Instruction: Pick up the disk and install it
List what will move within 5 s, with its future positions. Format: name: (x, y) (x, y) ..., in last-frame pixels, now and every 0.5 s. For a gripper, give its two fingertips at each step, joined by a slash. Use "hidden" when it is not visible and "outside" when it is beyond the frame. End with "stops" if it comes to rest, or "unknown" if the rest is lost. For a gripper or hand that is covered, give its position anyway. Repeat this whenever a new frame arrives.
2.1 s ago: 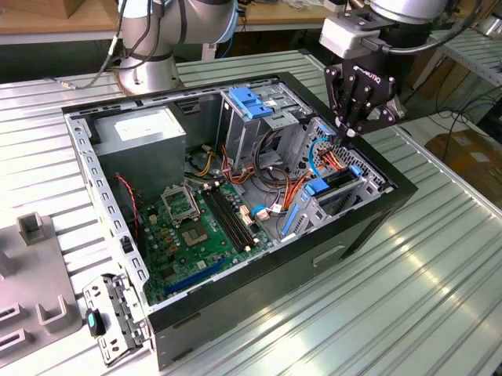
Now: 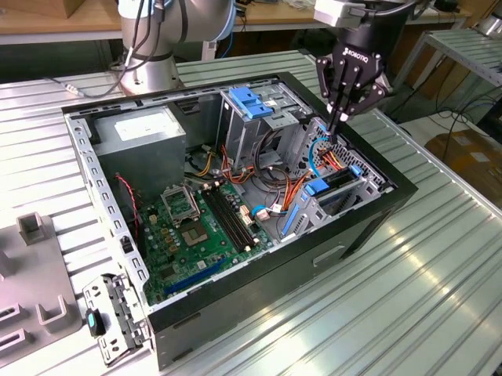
gripper: (334, 128)/(337, 131) (333, 130)/(340, 134) (330, 130)/(341, 137) (327, 133)/(340, 141) (327, 136)/(340, 144) (332, 141)/(335, 143) (333, 143)/(336, 145) (335, 151)/(337, 153) (336, 158)/(339, 160) stops

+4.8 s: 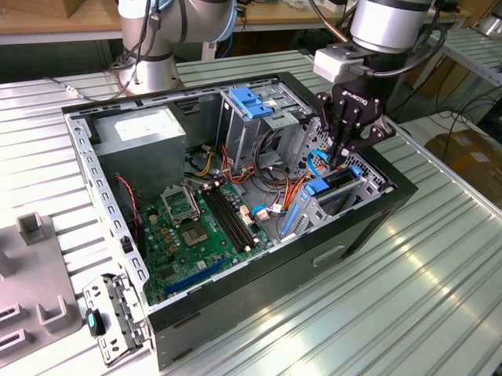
gripper: (336, 159)/(339, 161) (337, 162)/(340, 164) (338, 166)/(341, 168) (337, 164)/(339, 167) (335, 163)/(337, 166) (337, 165)/(339, 168) (338, 166)/(340, 168) (337, 167)/(339, 170) stops

